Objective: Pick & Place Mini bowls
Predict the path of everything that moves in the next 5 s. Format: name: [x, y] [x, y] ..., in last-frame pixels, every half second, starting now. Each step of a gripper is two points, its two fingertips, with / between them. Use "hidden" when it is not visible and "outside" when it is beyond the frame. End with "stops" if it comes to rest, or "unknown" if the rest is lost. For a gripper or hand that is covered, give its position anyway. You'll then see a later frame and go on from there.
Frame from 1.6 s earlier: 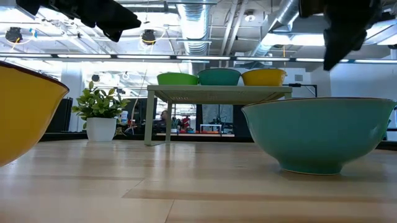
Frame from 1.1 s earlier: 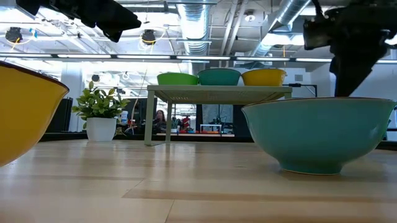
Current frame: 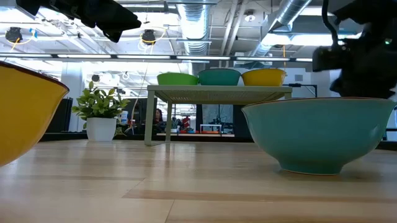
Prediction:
teal ceramic bowl: hidden hidden [237, 13] [227, 31] [217, 51] [218, 61] [218, 66] [219, 67] [219, 68] stops
robot's right gripper: [345, 133]/[344, 133] [311, 40]/[311, 41] outside [218, 27]/[218, 27] [215, 46]/[215, 46] [215, 59]/[215, 59] [216, 65]/[216, 65] [217, 66]/[217, 66] [218, 66]/[218, 66] [216, 64]/[216, 64] [216, 61]/[216, 60]

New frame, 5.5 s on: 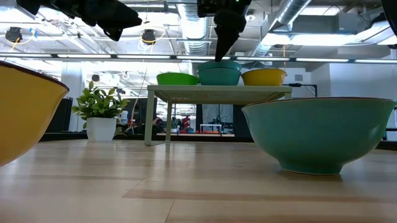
teal ceramic bowl: [318, 134] [318, 134] [318, 134] [318, 134] [318, 134] [318, 134] [318, 134] [309, 134] [229, 44] [208, 22] [221, 55]
robot's left gripper: [140, 22]/[136, 17] [140, 22]/[136, 17] [140, 22]/[136, 17] [140, 22]/[137, 17] [144, 7]/[141, 2] [145, 4]/outside stops
robot's right gripper: [217, 61]/[217, 61] [216, 58]/[216, 58] outside outside [285, 44]/[283, 47] [287, 92]/[282, 101] [279, 121]/[275, 131] [277, 123]/[277, 124] [208, 49]/[208, 49] [214, 17]/[214, 17] [229, 49]/[229, 49]

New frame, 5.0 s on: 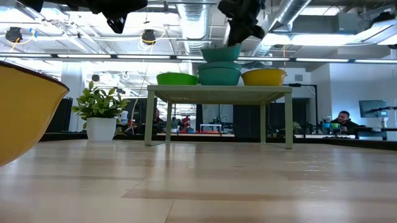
teal ceramic bowl: [221, 55] [220, 69] stops
robot's right gripper: [229, 49]/[229, 49] [226, 65]/[226, 65] [228, 67]/[229, 68] [227, 66]/[229, 68] [228, 60]/[231, 62] [241, 33]/[243, 37] outside/[266, 2] [320, 34]/[320, 40] [390, 79]/[383, 84] outside outside

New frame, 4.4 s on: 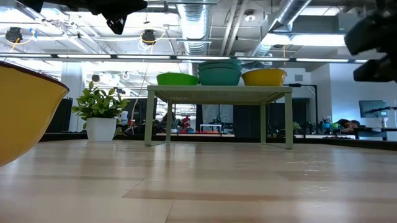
green plastic bowl: hidden hidden hidden [258, 102] [245, 103] [233, 105] [224, 102] [221, 94] [200, 72] [170, 44] [163, 46]
robot's left gripper: [145, 4]/outside [145, 4]/outside [153, 22]/[150, 18] [157, 26]/[152, 23] [201, 62]/[189, 68] [215, 91]/[203, 100] [208, 98]/[199, 105] [201, 105]/[200, 106] [188, 96]/[188, 97] [162, 36]/[162, 36] [166, 53]/[166, 53]
robot's right gripper: outside outside outside [276, 106]/[276, 106] [284, 139]/[284, 139] [260, 125]/[260, 125] [248, 101]/[248, 102] [235, 74]/[241, 80] [251, 64]/[256, 70] [309, 67]/[310, 69] [311, 23]/[313, 26]

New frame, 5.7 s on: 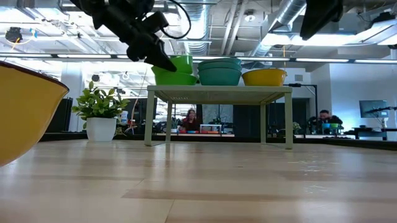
green plastic bowl: [173, 68] [173, 70] [172, 74] stops
green plastic bowl: hidden hidden hidden hidden hidden hidden hidden hidden hidden [14, 63] [102, 45]
robot's left gripper: [175, 69]/[175, 69] [175, 69]/[174, 70] [177, 64]/[175, 66] [169, 26]/[166, 26] [116, 42]/[106, 34] [10, 66]/outside outside outside outside [32, 93]/[32, 92] [112, 64]/[112, 63]
robot's right gripper: [302, 37]/[304, 40] [302, 37]/[304, 40] [302, 37]/[304, 40] [301, 37]/[303, 40] [291, 38]/[293, 42] [284, 61]/[288, 63] [283, 69]/[287, 70] stops

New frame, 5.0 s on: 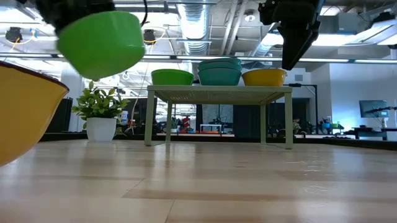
green plastic bowl: [102, 45] [154, 39] [161, 47] [168, 56] [167, 61] [167, 73] [169, 74] [171, 74] [174, 75] stops
robot's left gripper: [112, 64]/[112, 63] [144, 45]/[144, 45] [146, 51]/[146, 50] [156, 61]/[156, 61] [155, 63]/[156, 62] [155, 62]/[158, 60] [144, 54]/[145, 54] [141, 75]/[141, 75] [151, 79]/[151, 79] [152, 45]/[152, 45] [145, 29]/[144, 26]
robot's right gripper: [284, 69]/[287, 70] [283, 69]/[286, 70] [283, 69]/[286, 70] [280, 68]/[283, 70] [280, 68]/[283, 70] [280, 68]/[283, 70] [280, 68]/[283, 69] [277, 67]/[281, 69] [277, 67]/[281, 69] [279, 65]/[282, 68] [333, 36]/[330, 49]

